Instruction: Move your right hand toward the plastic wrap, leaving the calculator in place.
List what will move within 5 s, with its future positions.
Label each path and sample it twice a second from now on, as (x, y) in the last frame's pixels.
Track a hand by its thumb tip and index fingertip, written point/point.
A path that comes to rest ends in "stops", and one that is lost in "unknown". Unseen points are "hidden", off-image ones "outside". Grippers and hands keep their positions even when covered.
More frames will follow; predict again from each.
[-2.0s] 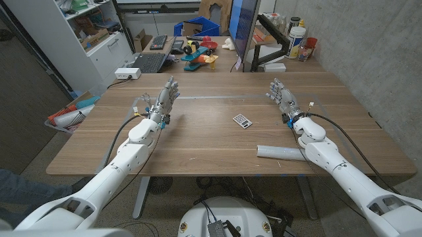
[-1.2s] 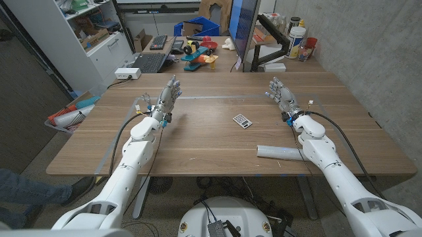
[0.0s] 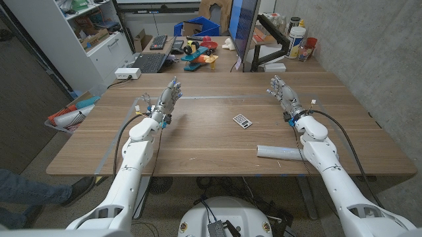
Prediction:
right robot hand: (274, 82)/(276, 76) (276, 83)/(278, 76) (280, 84)/(282, 77) (283, 84)/(285, 78) (285, 85)/(287, 78) (287, 86)/(289, 79) (287, 86)/(287, 80) (286, 86)/(284, 80) (287, 87)/(284, 81) stops

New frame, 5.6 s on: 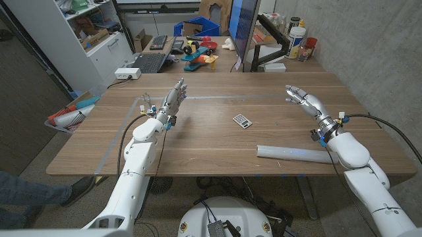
right robot hand: (287, 92)/(286, 86) (286, 94)/(285, 87) (285, 96)/(285, 88) (285, 98)/(285, 90) (284, 101)/(286, 91) (284, 103)/(286, 92) (284, 108)/(285, 95) (280, 114)/(282, 99) (278, 118)/(280, 101) (277, 122)/(280, 105) (276, 126)/(279, 109)

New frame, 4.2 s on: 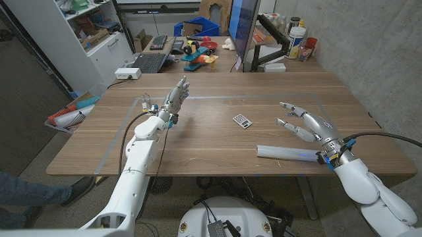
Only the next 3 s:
right robot hand: (278, 119)/(280, 103) (277, 123)/(280, 106) (276, 128)/(278, 111) (275, 131)/(277, 117) (275, 134)/(276, 120) (274, 136)/(275, 122) (274, 138)/(276, 125)

